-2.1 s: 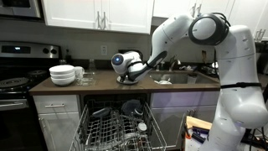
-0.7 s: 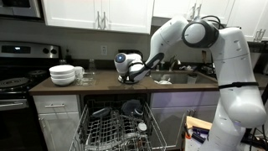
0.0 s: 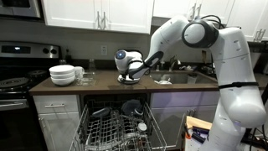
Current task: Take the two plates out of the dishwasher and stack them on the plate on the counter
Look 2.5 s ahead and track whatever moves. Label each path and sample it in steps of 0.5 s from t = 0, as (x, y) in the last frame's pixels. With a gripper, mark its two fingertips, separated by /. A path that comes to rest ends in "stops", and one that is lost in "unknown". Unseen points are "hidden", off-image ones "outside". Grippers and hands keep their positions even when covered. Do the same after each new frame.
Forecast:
gripper: (127, 76)/(125, 81) (126, 75)/(123, 82) (126, 74)/(123, 82) (125, 73)/(122, 82) (123, 72)/(121, 81) (122, 72)/(119, 80)

